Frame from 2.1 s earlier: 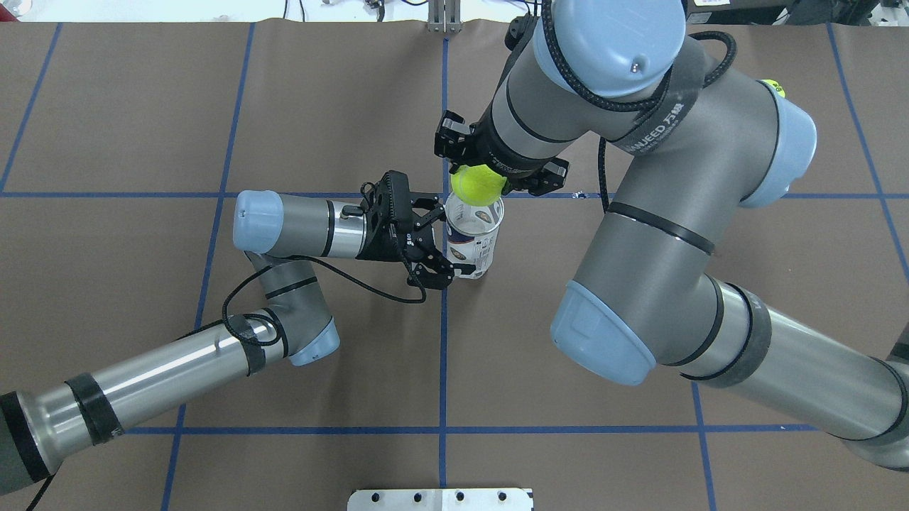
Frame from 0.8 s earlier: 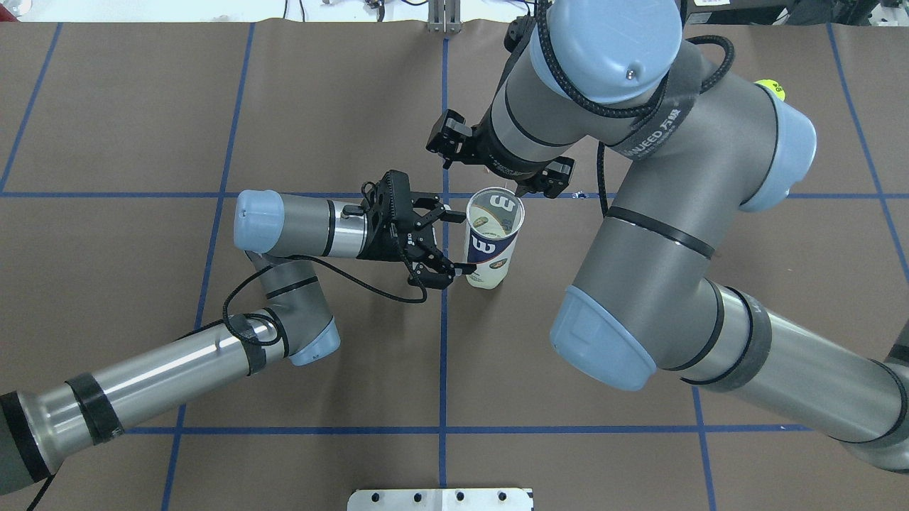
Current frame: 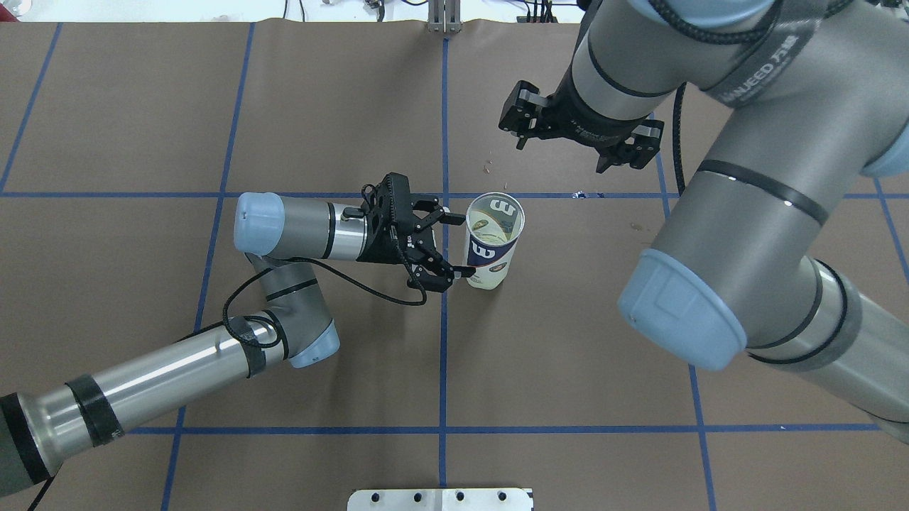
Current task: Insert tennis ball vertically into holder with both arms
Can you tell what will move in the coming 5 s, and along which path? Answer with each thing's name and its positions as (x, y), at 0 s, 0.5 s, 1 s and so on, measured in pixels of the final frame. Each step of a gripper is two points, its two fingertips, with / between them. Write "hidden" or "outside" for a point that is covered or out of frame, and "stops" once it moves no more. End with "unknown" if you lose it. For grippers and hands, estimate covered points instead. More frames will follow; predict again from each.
clear tennis ball can: (491, 241) (491, 241) (506, 249) (516, 258) (513, 255) (504, 249) (496, 244) stops
robot's left gripper: (464, 224)/(472, 271) (471, 235)/(479, 284) (480, 242)/(489, 291) (487, 244)/(496, 294) (486, 242)/(496, 292) (482, 233)/(492, 282) stops
robot's right gripper: (522, 145)/(594, 166) (596, 131)/(670, 143) (705, 102)/(778, 100) (751, 71)/(816, 67) (756, 68)/(819, 65) (762, 77)/(825, 72) (787, 93)/(847, 86) (818, 111)/(872, 103) (803, 88)/(855, 84) (776, 72)/(825, 73) (751, 78)/(797, 81)

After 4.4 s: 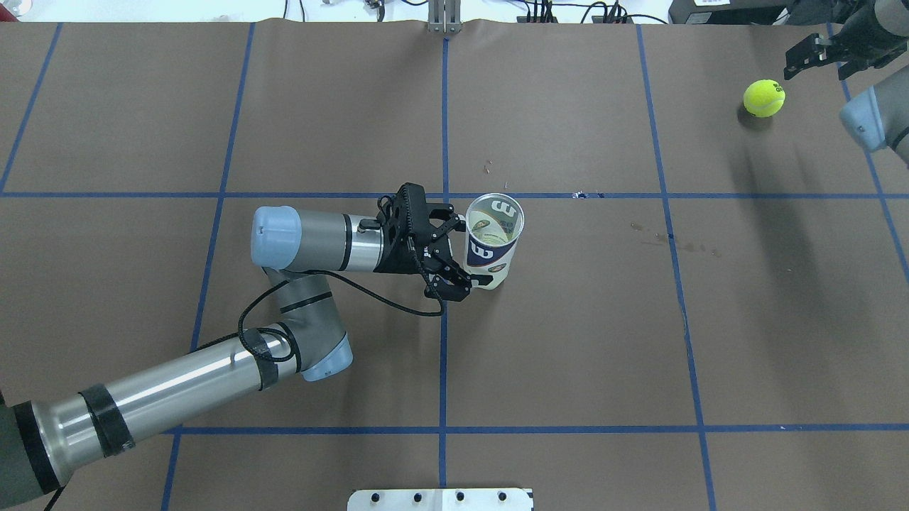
yellow tennis ball: (764, 98) (764, 98) (764, 98) (766, 97) (769, 84) (768, 64) (762, 50) (736, 61) (652, 105) (598, 138) (552, 168)
robot's right gripper: (786, 76)/(836, 76) (756, 75)/(803, 77) (740, 91)/(786, 94) (744, 102)/(789, 105) (748, 88)/(781, 90) (748, 68)/(783, 72) (737, 51)/(776, 60) (711, 57)/(755, 70) (633, 97)/(678, 117) (521, 162)/(569, 185) (494, 199)/(543, 219)

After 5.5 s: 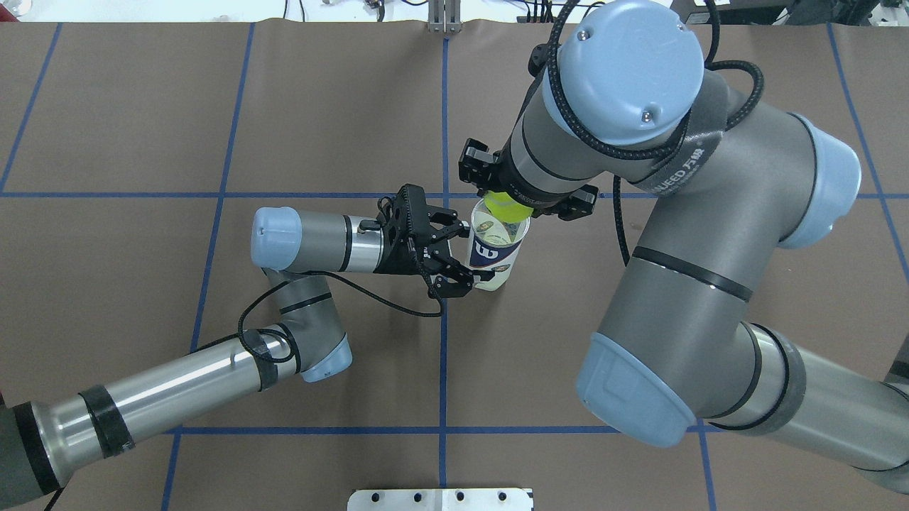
yellow tennis ball: (508, 196) (505, 200) (497, 220) (495, 234) (493, 246) stops
robot's left gripper: (482, 236)/(491, 275) (482, 236)/(490, 275) (482, 236)/(490, 275) (480, 233)/(490, 277) (478, 231)/(490, 280) (478, 229)/(489, 277) (464, 222)/(472, 271) (430, 215)/(435, 264) (402, 182)/(408, 228) (355, 122)/(369, 160) (274, 54)/(297, 83)
robot's right gripper: (484, 192)/(531, 210) (482, 190)/(530, 208) (477, 183)/(540, 208) (474, 182)/(541, 208) (473, 183)/(541, 208) (481, 175)/(549, 202) (485, 172)/(554, 199) (492, 167)/(560, 194) (524, 146)/(593, 172) (602, 112)/(672, 131) (708, 77)/(779, 84)

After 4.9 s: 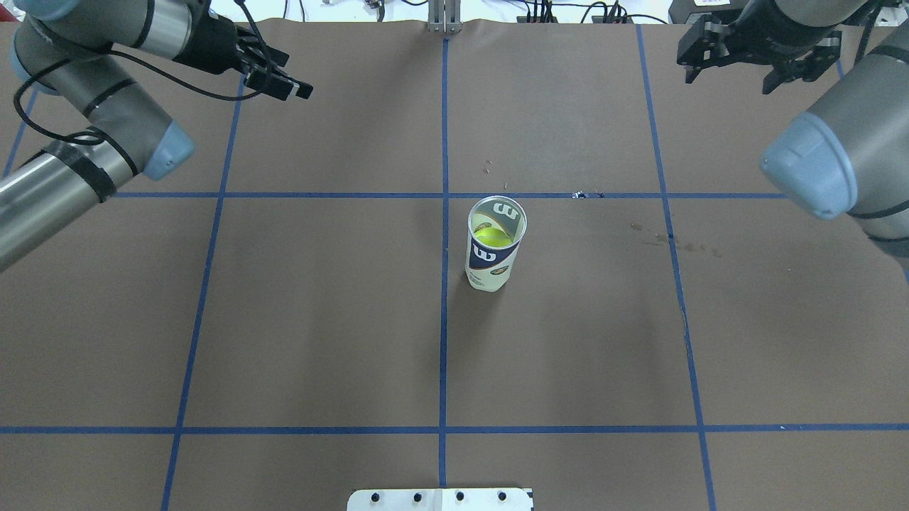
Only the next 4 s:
robot's left gripper: (287, 63)/(309, 93) outside/(202, 14) outside/(50, 2) outside outside outside outside outside outside
robot's right gripper: (690, 80)/(761, 89) (809, 76)/(879, 73) outside outside outside outside outside stops

